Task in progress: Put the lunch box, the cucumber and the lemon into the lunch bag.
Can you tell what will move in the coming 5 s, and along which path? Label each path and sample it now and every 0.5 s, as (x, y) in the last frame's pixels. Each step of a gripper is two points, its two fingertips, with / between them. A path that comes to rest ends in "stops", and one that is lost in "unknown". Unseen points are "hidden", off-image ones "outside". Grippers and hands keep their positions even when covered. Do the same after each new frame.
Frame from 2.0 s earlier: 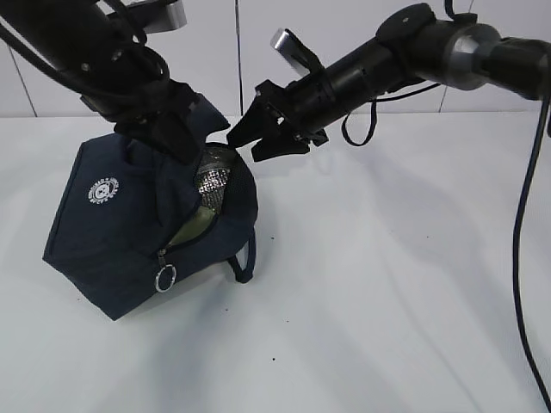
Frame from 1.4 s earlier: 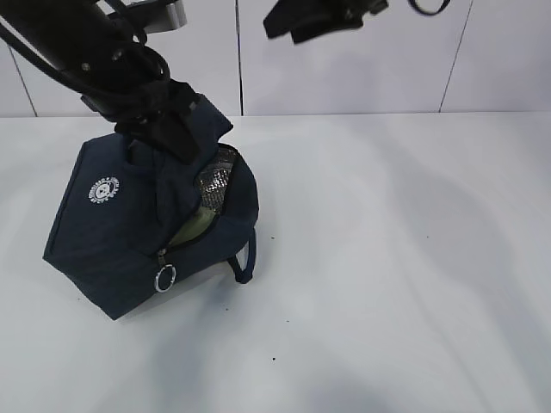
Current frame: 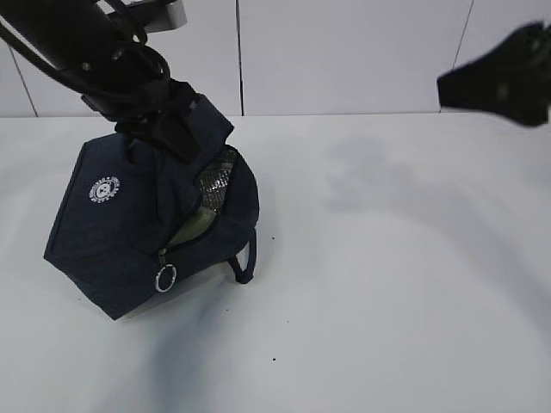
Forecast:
navy lunch bag: (150, 215) (149, 215) (149, 215) (148, 215) (147, 215) (146, 215) (156, 216) (210, 213) (267, 207) (276, 215) (278, 229)
robot's left gripper: (192, 157)/(194, 157) (192, 157)/(194, 157) (192, 157)/(194, 157) (190, 163)/(192, 163) (190, 163)/(192, 163) (190, 164)/(191, 164) (193, 165)/(195, 165) (220, 152)/(222, 152) (269, 146)/(270, 146) (276, 175)/(277, 175) (267, 182)/(275, 180)
robot's right gripper: (442, 91)/(467, 82) (375, 174)/(397, 175) (298, 219)/(322, 223) (255, 213)/(274, 222) (244, 212)/(259, 227) (237, 210)/(239, 212) (236, 206)/(236, 206) (281, 164)/(281, 164) (299, 136)/(299, 136) (314, 160)/(314, 160) (313, 163)/(315, 165)

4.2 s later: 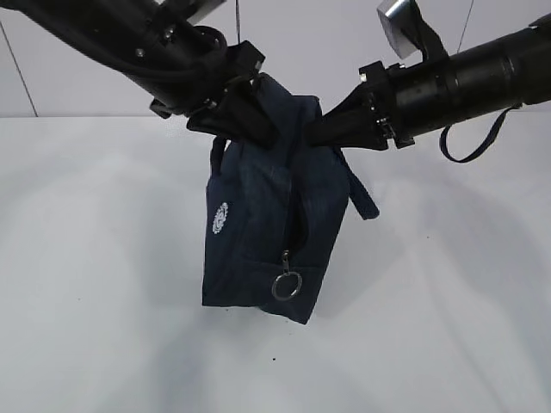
navy lunch bag: (275, 205) (277, 219) (278, 234) stops
robot's left gripper: (271, 144)/(273, 144) (276, 176)/(277, 175) (262, 183)/(279, 180) (221, 160)/(242, 160) (196, 89)/(218, 89) outside outside (29, 94)/(50, 102) (24, 103)/(45, 112) stops
robot's right gripper: (306, 142)/(306, 142) (314, 161)/(314, 161) (308, 157)/(317, 164) (302, 130)/(314, 142) (354, 1)/(373, 10) outside outside (504, 149)/(526, 131) (447, 278)/(463, 258) (411, 283)/(425, 267) (377, 323)/(389, 308)

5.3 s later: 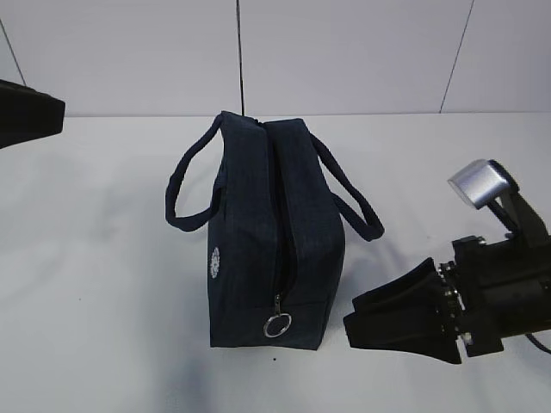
navy lunch bag: (275, 234) (274, 234) (273, 234) (271, 229) (269, 219) (265, 210) (261, 202) (261, 200) (261, 197) (260, 190) (259, 185)
robot's right gripper: (347, 336)/(353, 318) (290, 355)/(302, 330) (284, 345)/(301, 325) (269, 344)/(288, 325) (267, 311)/(289, 296) (265, 310)/(288, 305) (256, 286)/(273, 283) (259, 285)/(266, 283) (249, 277)/(270, 278) (262, 268)/(286, 273) (263, 254)/(284, 260)

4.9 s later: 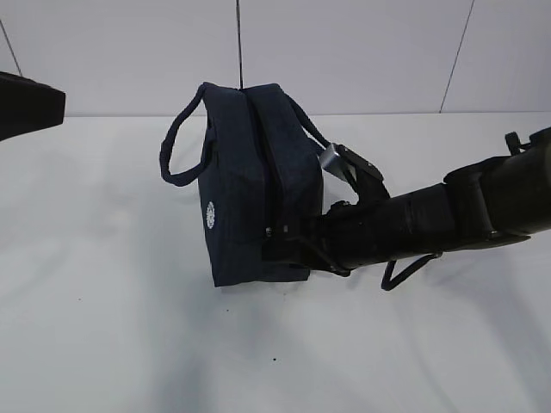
navy lunch bag: (259, 185) (259, 184) (257, 182) (253, 180) (248, 178) (247, 178) (247, 178) (246, 178) stops
robot's left gripper: (29, 95)/(51, 104) (29, 95)/(51, 104) (29, 95)/(51, 104) (29, 95)/(51, 104) (29, 95)/(51, 104) (29, 95)/(51, 104) (29, 95)/(51, 104) (29, 95)/(50, 105) (29, 95)/(50, 105) (29, 96)/(50, 105) (83, 150)/(104, 160)
robot's right gripper: (263, 255)/(285, 261) (267, 259)/(280, 263) (262, 260)/(271, 261) (251, 261)/(263, 259) (238, 261)/(249, 257) (240, 259)/(253, 255) (238, 267)/(257, 248) (240, 273)/(253, 243) (236, 256)/(251, 229) (235, 275)/(249, 250) (233, 277)/(248, 253)

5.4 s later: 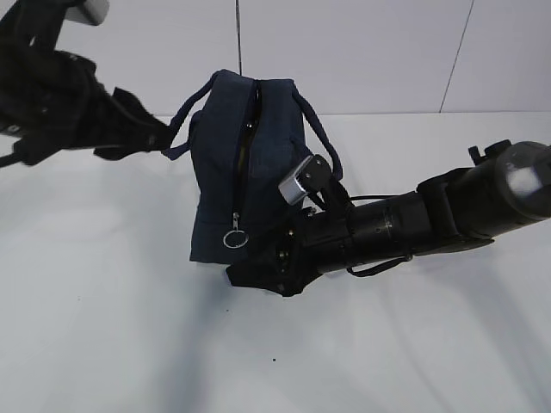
navy lunch bag: (247, 172) (247, 172) (247, 172) (254, 171) (260, 171) (258, 173) (254, 175) (253, 173) stops
robot's left gripper: (145, 134)/(164, 142) (187, 101)/(212, 102) (194, 108)/(217, 106) (225, 144)/(229, 144) (245, 146)/(247, 145) (245, 160)/(246, 159) stops
robot's right gripper: (230, 276)/(245, 254) (227, 274)/(243, 254) (226, 274)/(242, 254) (232, 275)/(249, 255) (234, 275)/(252, 255) (236, 261)/(256, 247) (242, 253)/(257, 243) (238, 249)/(248, 243) (251, 244)/(251, 244) (247, 253)/(247, 253) (248, 246)/(248, 246)

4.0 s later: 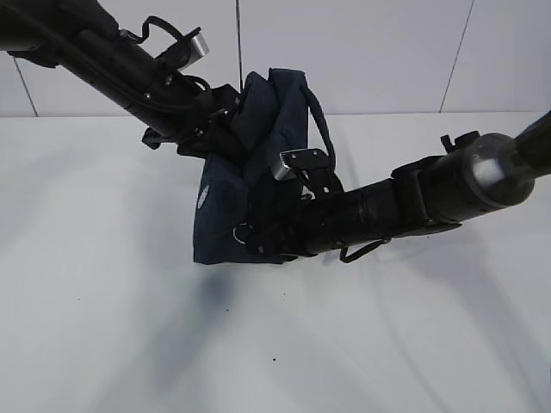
navy lunch bag: (253, 170) (253, 170) (252, 170) (251, 170) (248, 168) (245, 166) (240, 168) (235, 175) stops
robot's left gripper: (245, 163)/(246, 163) (245, 164)/(246, 163) (245, 163)/(246, 162) (242, 157)/(248, 155) (219, 125)/(242, 118) (215, 102)/(238, 99) (214, 96)/(236, 94) (211, 93)/(233, 92) (206, 65)/(228, 64) (193, 30)/(215, 29) (167, 16)/(187, 18)
robot's right gripper: (252, 244)/(252, 244) (247, 254)/(247, 254) (248, 245)/(248, 245) (249, 248)/(249, 248) (245, 250)/(245, 250) (240, 240)/(240, 240) (239, 222)/(239, 222) (238, 205)/(238, 205) (228, 216)/(235, 213) (205, 194)/(222, 195) (182, 247)/(202, 239)

